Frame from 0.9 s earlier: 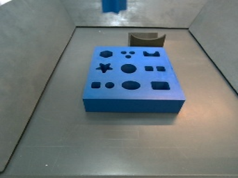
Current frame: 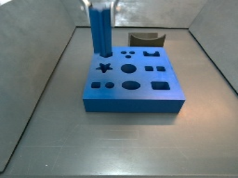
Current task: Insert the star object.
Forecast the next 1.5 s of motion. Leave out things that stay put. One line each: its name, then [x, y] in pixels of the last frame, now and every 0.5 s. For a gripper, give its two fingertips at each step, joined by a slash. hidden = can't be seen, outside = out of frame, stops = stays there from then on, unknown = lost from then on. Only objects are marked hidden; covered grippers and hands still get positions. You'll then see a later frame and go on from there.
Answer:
blue star peg: [102, 31] [102, 49] [104, 52] [105, 59]
robot gripper: [90, 25]/[113, 25] [92, 43]/[113, 45] [94, 46]/[114, 48] [96, 55]/[115, 57]

